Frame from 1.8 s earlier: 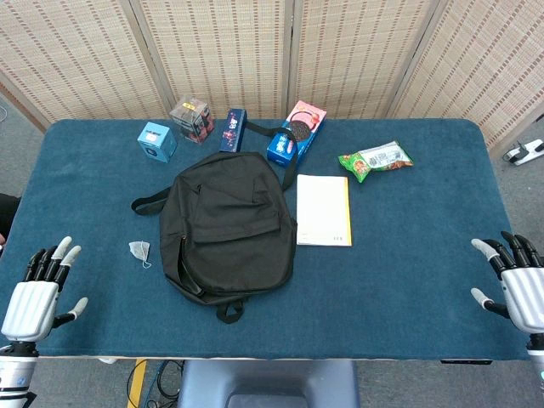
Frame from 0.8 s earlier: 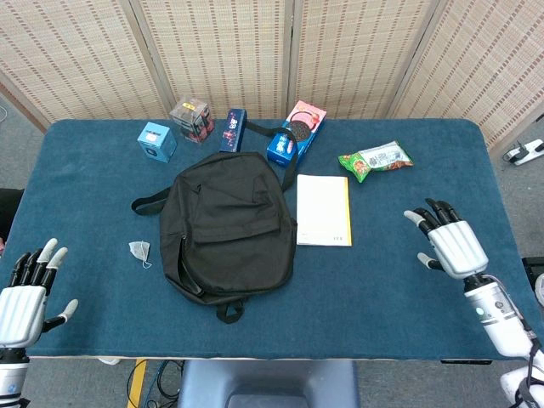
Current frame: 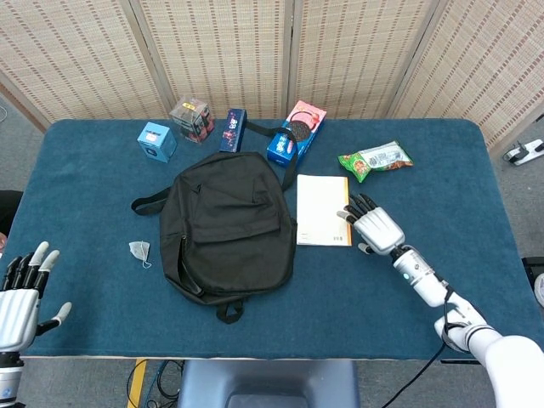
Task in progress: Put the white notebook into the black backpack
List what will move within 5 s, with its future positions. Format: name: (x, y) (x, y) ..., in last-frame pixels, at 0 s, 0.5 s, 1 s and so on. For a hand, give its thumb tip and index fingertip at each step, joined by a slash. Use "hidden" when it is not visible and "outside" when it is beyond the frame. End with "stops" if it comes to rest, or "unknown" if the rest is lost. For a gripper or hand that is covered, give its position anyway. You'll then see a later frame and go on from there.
white notebook: (324, 211) (323, 210) (321, 209) (318, 206) (312, 201) (307, 197) (305, 196) (304, 194) (311, 192) (326, 188) (355, 173)
left hand: (69, 304)/(57, 252) (69, 306)/(57, 254) (68, 307)/(56, 255) (67, 307)/(56, 256) (68, 308)/(56, 256) (68, 307)/(56, 256) (67, 307)/(55, 255) (66, 306)/(54, 254) (74, 296)/(65, 245) (108, 278)/(110, 226) (158, 278)/(175, 232)
right hand: (360, 246)/(338, 213) (353, 246)/(332, 214) (350, 245)/(326, 214) (345, 244)/(323, 215) (339, 238)/(322, 215) (333, 232)/(319, 213) (325, 229)/(310, 205) (324, 226)/(313, 204) (331, 220)/(322, 200) (347, 207)/(341, 187) (376, 196)/(373, 176)

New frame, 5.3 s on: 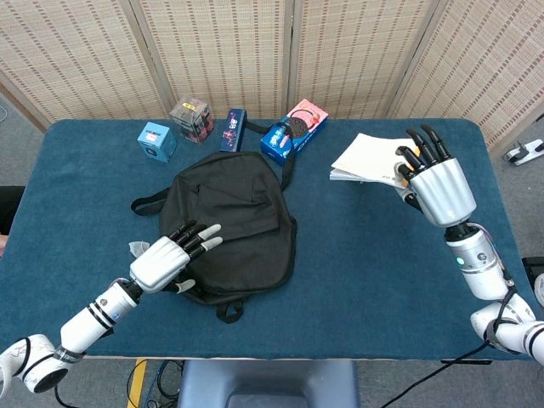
white notebook: (377, 161) (381, 167) (379, 170) (380, 170) (370, 174) (327, 200) (275, 241) (241, 261) (236, 263) (234, 254) (230, 246)
left hand: (193, 282)/(221, 240) (212, 291)/(242, 253) (216, 295)/(246, 257) (219, 279)/(235, 250) (212, 255)/(214, 242) (204, 222)/(202, 207) (204, 205)/(201, 189) (205, 199)/(203, 182) (201, 197)/(197, 180) stops
right hand: (397, 190)/(396, 168) (401, 193)/(401, 171) (399, 194)/(400, 174) (400, 194)/(401, 173) (393, 200)/(394, 180) (359, 231)/(359, 213) (312, 269)/(308, 251) (271, 281)/(261, 263) (259, 281)/(245, 268) (255, 273)/(243, 261) (252, 262)/(240, 249)

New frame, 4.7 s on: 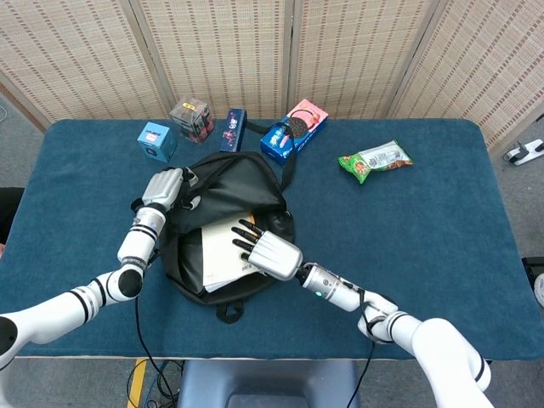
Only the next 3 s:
left hand: (199, 198)/(196, 181) (198, 199)/(195, 182) (196, 198)/(192, 181) (196, 201)/(193, 184) (198, 230)/(202, 203) (164, 237)/(167, 205) (110, 244)/(107, 210)
right hand: (253, 269)/(241, 256) (251, 258)/(240, 246) (254, 251)/(245, 237) (264, 252)/(235, 223) (316, 249)/(283, 210) (367, 250)/(344, 199) (411, 258)/(400, 209)

